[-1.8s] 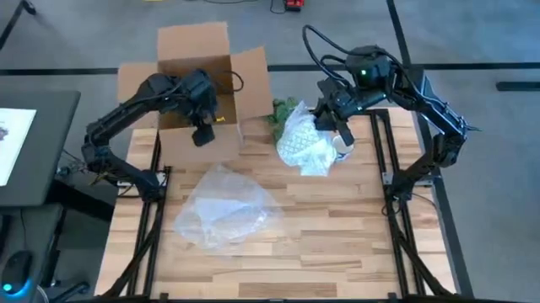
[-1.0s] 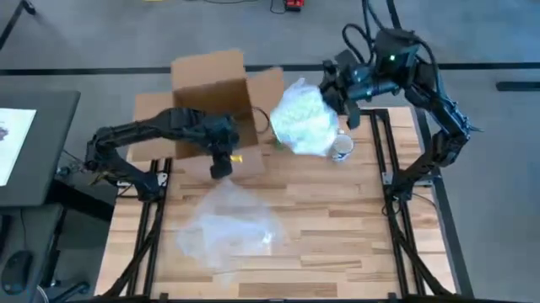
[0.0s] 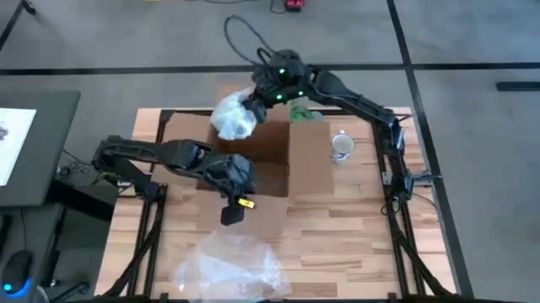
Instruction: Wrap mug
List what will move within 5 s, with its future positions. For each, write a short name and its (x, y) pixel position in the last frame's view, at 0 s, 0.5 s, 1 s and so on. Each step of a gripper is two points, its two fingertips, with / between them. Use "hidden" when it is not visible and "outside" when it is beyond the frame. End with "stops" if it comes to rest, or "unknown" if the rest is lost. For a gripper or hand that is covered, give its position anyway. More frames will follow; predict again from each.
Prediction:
cardboard box: (246, 162) (246, 169) (247, 171) (247, 170) (249, 166) (254, 157) (255, 149) (255, 149) (255, 149) (254, 149) (253, 141)
bubble-wrapped bundle: (235, 116) (242, 136) (247, 157) (252, 177) (260, 184) (272, 172) (273, 162) (274, 158) (275, 157) (275, 156) (276, 150)
left gripper: (238, 192)/(236, 196) (236, 186)/(231, 195) (231, 177)/(227, 190) (225, 167)/(222, 184) (223, 162)/(222, 181) (226, 163)/(228, 183) (225, 166)/(229, 183) (225, 166)/(229, 183) (239, 167)/(234, 184) (248, 178)/(246, 182) (245, 171)/(244, 175)
right gripper: (241, 103)/(249, 114) (242, 127)/(252, 138) (245, 148)/(256, 157) (248, 168)/(260, 174) (255, 176)/(267, 181) (266, 164)/(279, 169) (265, 155)/(281, 160) (263, 148)/(276, 154) (309, 105)/(305, 122) (327, 109)/(324, 124) (319, 116)/(317, 130)

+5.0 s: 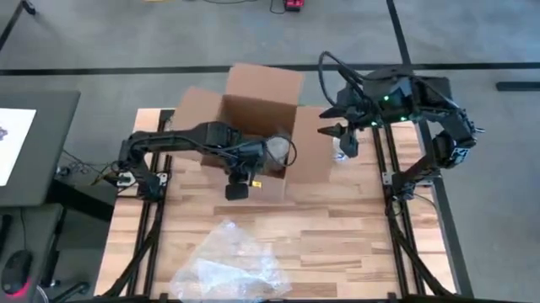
cardboard box: (253, 141) (231, 136) (214, 138) (203, 136) (198, 130) (198, 130) (198, 130) (198, 130) (199, 130) (202, 130) (204, 130)
bubble-wrapped bundle: (276, 150) (256, 139) (241, 142) (229, 141) (224, 134) (224, 135) (224, 135) (224, 135) (225, 135) (228, 135) (230, 135)
left gripper: (245, 171)/(244, 175) (241, 162)/(241, 167) (225, 167)/(225, 172) (211, 169)/(211, 173) (205, 163)/(205, 167) (202, 154)/(202, 170) (195, 146)/(201, 161) (189, 160)/(184, 176) (184, 224)/(173, 240) (164, 261)/(154, 278) (159, 273)/(149, 290)
right gripper: (319, 116)/(317, 130) (318, 120)/(316, 134) (314, 127)/(314, 141) (303, 136)/(303, 151) (289, 151)/(289, 165) (286, 161)/(287, 176) (278, 157)/(277, 172) (270, 194)/(266, 209) (248, 256)/(250, 273) (245, 259)/(248, 272) (256, 255)/(257, 259)

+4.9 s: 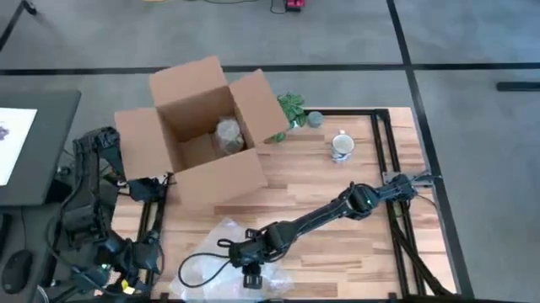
clear bubble wrap sheet: (230, 266) (255, 259) (279, 252) (298, 247) (279, 243) (203, 225) (234, 237) (256, 248) (267, 250) (272, 249) (273, 247)
left gripper: (160, 274)/(149, 290) (155, 271)/(147, 289) (150, 268)/(144, 288) (153, 265)/(146, 285) (159, 261)/(151, 279) (150, 255)/(142, 275) (140, 250)/(132, 269) (143, 267)/(129, 283) (170, 269)/(163, 286) (199, 261)/(197, 276) (223, 244)/(224, 255)
right gripper: (251, 258)/(252, 262) (276, 245)/(277, 249) (300, 232)/(301, 236) (306, 227)/(307, 231) (261, 227)/(262, 230) (210, 199)/(209, 202) (252, 223)/(251, 226) (285, 243)/(283, 247) (292, 245)/(294, 248) (314, 216)/(315, 221) (316, 211)/(318, 216)

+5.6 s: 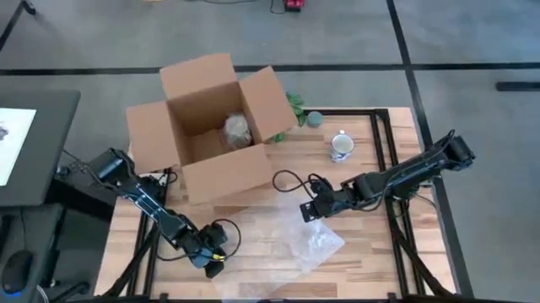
clear bubble wrap sheet: (273, 245) (258, 239) (263, 238) (267, 239) stops
white and blue mug: (342, 146) (342, 146) (342, 146) (342, 146) (342, 146) (342, 146) (342, 146) (342, 146) (342, 146) (344, 147) (354, 149)
left gripper: (221, 242)/(221, 247) (201, 229)/(200, 233) (197, 228)/(197, 232) (194, 232)/(194, 236) (192, 232)/(192, 237) (193, 232)/(194, 237) stops
right gripper: (314, 207)/(316, 211) (328, 204)/(330, 208) (312, 199)/(321, 216) (310, 203)/(320, 216) (335, 211)/(343, 224) (334, 168)/(341, 180) (333, 133)/(339, 146) (334, 135)/(339, 145) (335, 137)/(339, 144) (338, 139)/(342, 144) (344, 154)/(348, 159)

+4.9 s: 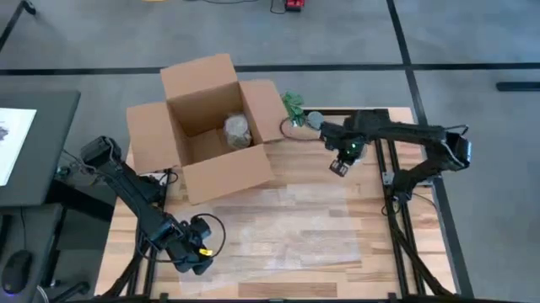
clear bubble wrap sheet: (269, 238) (269, 238) (270, 236) (271, 234) (272, 231) (279, 230) (280, 230) (281, 230) (283, 230) stops
white and blue mug: (354, 149) hidden hidden hidden hidden (329, 222) hidden hidden hidden (300, 225) (299, 225)
left gripper: (195, 232)/(195, 238) (200, 230)/(200, 236) (197, 231)/(198, 237) (195, 232)/(195, 237) (192, 233)/(193, 238) (192, 233)/(193, 238) (189, 237)/(190, 242) (188, 241)/(189, 246) (190, 244)/(191, 249) (192, 246)/(193, 252) (193, 244)/(196, 251)
right gripper: (348, 141)/(351, 146) (332, 206)/(335, 211) (320, 210)/(323, 215) (308, 214)/(311, 219) (296, 217)/(300, 222) (317, 219)/(320, 224) (298, 219)/(301, 224) (287, 220)/(290, 225) (289, 220)/(292, 225) stops

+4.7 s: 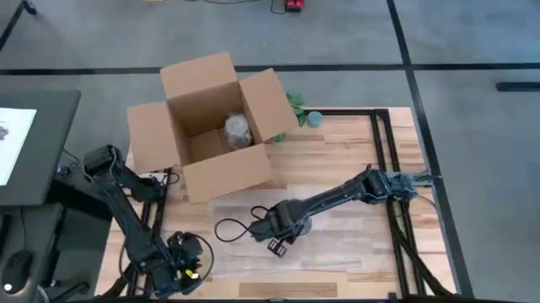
clear bubble wrap sheet: (286, 231) (287, 231) (288, 232) (289, 232) (289, 232) (289, 232) (287, 235) (286, 236) (285, 237) (294, 236) (305, 233)
white and blue mug: (300, 225) (298, 226) (295, 226) (293, 227) (293, 227) (293, 227) (291, 228) (288, 228) stops
left gripper: (192, 247)/(194, 253) (194, 242)/(197, 249) (196, 237)/(201, 245) (197, 232)/(204, 242) (201, 231)/(208, 241) (208, 226)/(213, 234) (201, 241)/(204, 245) (204, 247)/(207, 251) (207, 254)/(210, 258) (239, 245)/(240, 249) (268, 231)/(269, 234)
right gripper: (291, 221)/(294, 226) (293, 220)/(296, 227) (294, 220)/(298, 229) (295, 220)/(300, 231) (295, 220)/(301, 231) (295, 220)/(301, 231) (293, 223)/(299, 235) (287, 224)/(293, 236) (281, 225)/(286, 236) (284, 222)/(289, 235) (303, 215)/(308, 231)

